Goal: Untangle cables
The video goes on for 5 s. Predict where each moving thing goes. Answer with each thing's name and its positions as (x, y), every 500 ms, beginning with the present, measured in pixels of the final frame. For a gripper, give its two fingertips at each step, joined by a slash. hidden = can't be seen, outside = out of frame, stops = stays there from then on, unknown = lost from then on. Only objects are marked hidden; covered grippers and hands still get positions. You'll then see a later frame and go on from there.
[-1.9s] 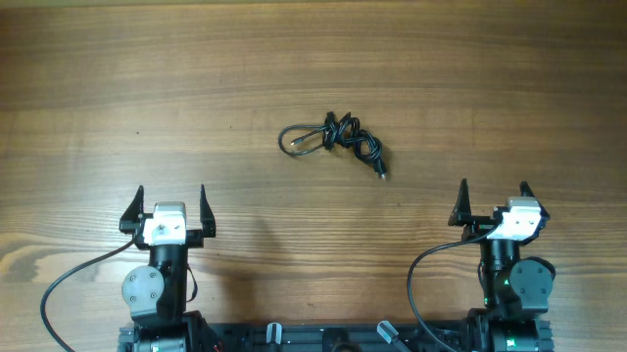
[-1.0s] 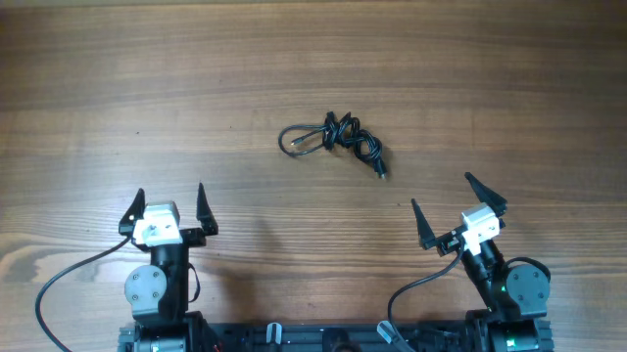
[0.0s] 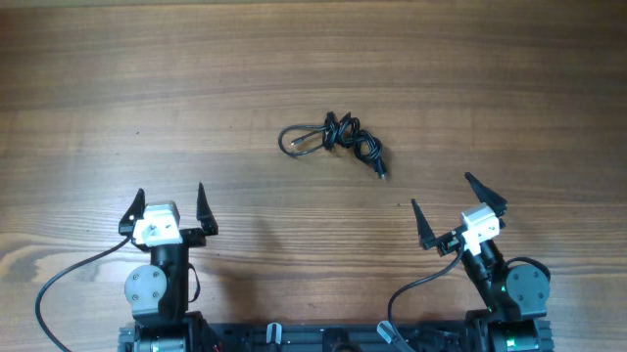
tangled black cables: (340, 140) (340, 140) (340, 140) (340, 140) (340, 140) (340, 140) (340, 140) (341, 140) (341, 141) (348, 96) (340, 80)
robot's left gripper: (144, 190)/(198, 185) (144, 190)/(198, 185) (144, 190)/(198, 185) (144, 190)/(198, 185) (142, 152)/(198, 152) (222, 69)/(274, 83) (310, 109)/(337, 110) (331, 127)/(355, 131) (329, 135)/(339, 136) (330, 90)/(331, 90) (323, 85)/(324, 85)
robot's right gripper: (414, 200)/(465, 175) (414, 200)/(465, 175) (414, 200)/(465, 175) (413, 200)/(463, 175) (419, 173)/(471, 146) (429, 94)/(471, 71) (434, 82)/(472, 88) (437, 82)/(477, 89) (432, 87)/(469, 97) (405, 91)/(441, 92) (390, 74)/(406, 87)

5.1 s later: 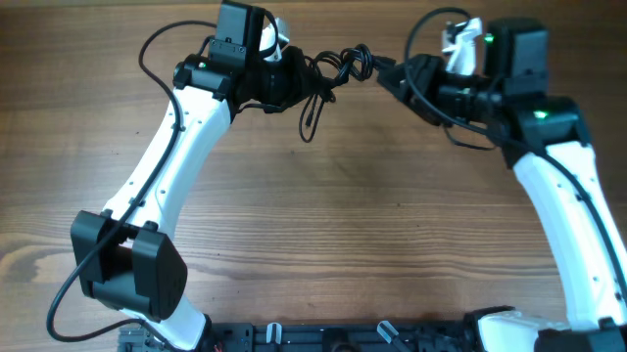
tangled black cables: (338, 79) (344, 85) (367, 69) (379, 75) (383, 95) (384, 102) (383, 101) (357, 106) (352, 124) (356, 138) (361, 141)
robot's left gripper: (322, 84)/(322, 84) (337, 84)/(337, 83) (346, 119)/(347, 118) (318, 97)/(328, 94) (323, 93)/(344, 76) (354, 104)/(360, 97) (361, 91)/(361, 91) (289, 26)/(289, 26) (200, 79)/(200, 79) (205, 93)/(254, 82) (283, 123)/(306, 129)
robot's right gripper: (376, 78)/(392, 91) (342, 64)/(346, 68) (379, 28)/(380, 31) (369, 55)/(370, 57) (376, 82)/(378, 84) (382, 81)/(383, 83) (383, 86)/(385, 88) (383, 101)/(385, 103) (377, 114)/(380, 117) (395, 112)/(397, 114) (381, 109)/(383, 109)

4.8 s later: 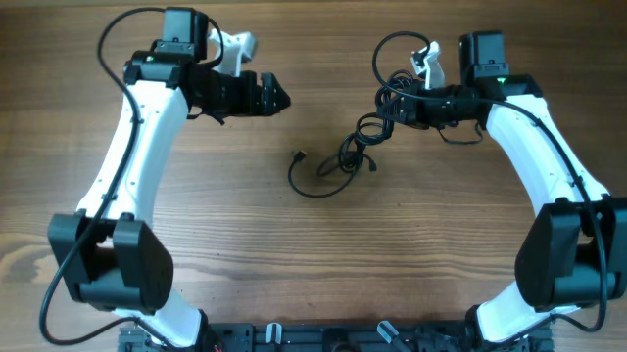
tangled black cables: (361, 142) (361, 140) (362, 140) (361, 137) (360, 133) (362, 133) (363, 134) (359, 127) (354, 120) (359, 128) (371, 147)
robot's left gripper: (252, 103)/(287, 100) (318, 142)/(328, 152) (313, 144)/(332, 164) (335, 165)/(339, 170) (242, 105)/(243, 104) (317, 101)/(332, 101) (329, 123)/(344, 127) (338, 132)/(353, 136) (367, 144)/(368, 144) (281, 101)/(282, 101) (338, 117)/(353, 119)
robot's right gripper: (380, 111)/(382, 112) (380, 109)/(382, 109) (380, 108)/(382, 109) (381, 108)/(382, 109) (387, 108)/(388, 110) (397, 105)/(399, 107) (396, 107)/(398, 109) (396, 107)/(398, 109) stops

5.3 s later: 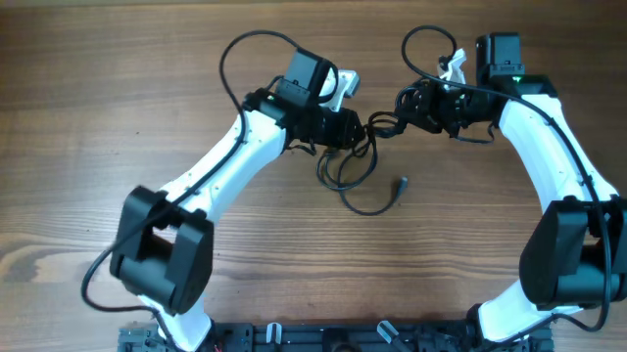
tangled black cables: (373, 148) (350, 125) (332, 111) (327, 116) (314, 127) (311, 133) (309, 139) (312, 142) (314, 147) (306, 154) (308, 143)
robot's left gripper: (352, 132)/(364, 134) (334, 105)/(334, 105) (276, 57)/(276, 57) (277, 69)/(278, 69) (303, 95)/(303, 95) (314, 94)/(315, 94) (315, 94)/(315, 94) (317, 94)/(317, 94) (312, 107)/(312, 107) (304, 107)/(304, 107) (288, 113)/(288, 113)
robot's right gripper: (397, 112)/(399, 114) (395, 117)/(397, 119) (383, 129)/(385, 131) (393, 114)/(415, 123) (327, 94)/(333, 91) (309, 110)/(316, 105) (315, 107)/(323, 104) (323, 88)/(331, 84) (310, 102)/(322, 94) (305, 119)/(311, 109) (336, 92)/(336, 92)

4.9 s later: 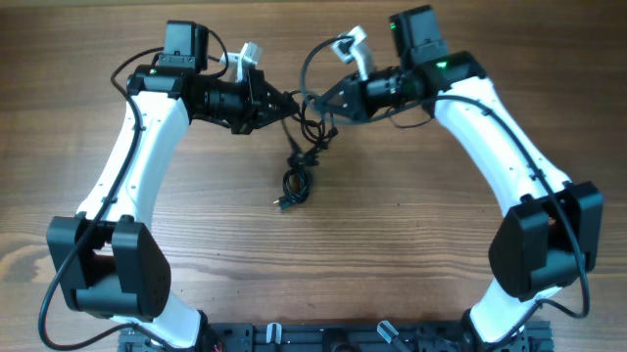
tangled black cables: (305, 154) (323, 100) (338, 111) (320, 131) (300, 142) (297, 146) (319, 121) (348, 117) (372, 118) (355, 167) (359, 174)
robot's left gripper: (298, 108)/(298, 108) (283, 121)/(283, 121) (304, 92)/(304, 92) (306, 91)/(306, 90) (305, 89)/(305, 89) (304, 89)/(304, 88) (244, 56)/(244, 56) (241, 118)/(241, 118) (243, 140)/(253, 136) (255, 135)/(274, 131) (320, 128)/(337, 131)
robot's right gripper: (317, 104)/(317, 104) (383, 72)/(383, 73) (355, 93)/(378, 100) (335, 93)/(355, 85) (324, 95)/(339, 90) (301, 105)/(311, 104) (364, 107)/(365, 108) (385, 120)/(386, 120) (423, 88)/(423, 89) (330, 136)/(352, 134) (390, 98)/(430, 107)

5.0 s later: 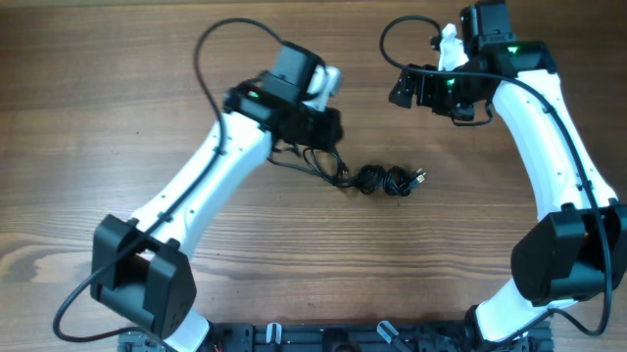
tangled black cables: (359, 174) (345, 165) (340, 160) (342, 156) (341, 138) (340, 120) (341, 104) (335, 109) (319, 115) (325, 101) (323, 105)
robot's left gripper: (320, 128)/(337, 131) (362, 169)/(373, 178) (368, 178)/(383, 193) (376, 179)/(376, 179) (351, 138)/(351, 138) (354, 107)/(354, 107) (358, 81)/(358, 81) (337, 108)/(337, 108) (322, 112)/(322, 112) (332, 76)/(332, 76) (333, 77)/(333, 77)
robot's right gripper: (390, 98)/(430, 107) (392, 96)/(434, 106) (393, 98)/(434, 108) (392, 98)/(434, 109) (375, 91)/(406, 99) (373, 110)/(407, 114) (363, 89)/(373, 92) (396, 79)/(397, 79) (419, 76)/(426, 84) (353, 86)/(370, 96) (342, 89)/(345, 91)

